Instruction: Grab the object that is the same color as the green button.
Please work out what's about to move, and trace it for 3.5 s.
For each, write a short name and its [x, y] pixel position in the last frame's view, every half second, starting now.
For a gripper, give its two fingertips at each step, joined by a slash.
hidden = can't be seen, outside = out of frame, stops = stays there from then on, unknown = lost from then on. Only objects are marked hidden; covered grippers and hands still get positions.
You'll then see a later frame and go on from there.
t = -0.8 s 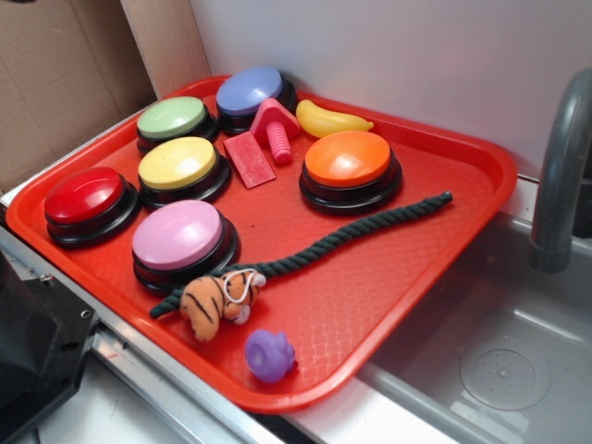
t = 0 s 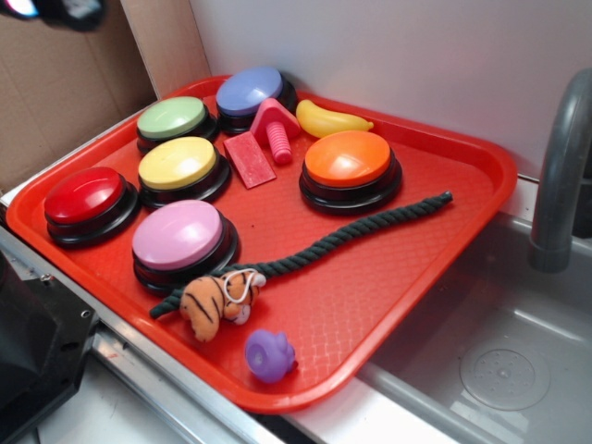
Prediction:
dark green rope: [310, 253] [310, 253] [310, 253] [310, 253] [310, 253] [309, 255] [297, 232] [269, 163]
plush tiger toy: [219, 301] [219, 301] [219, 301] [219, 301] [219, 301] [218, 304] [215, 312] [216, 308]
robot's right gripper: [44, 7]/[90, 14] [169, 94]/[228, 109] [270, 168]/[328, 190] [304, 219]/[359, 248] [316, 232]/[355, 252] [326, 244]/[344, 254] [308, 219]/[324, 227] [267, 110]/[282, 115]

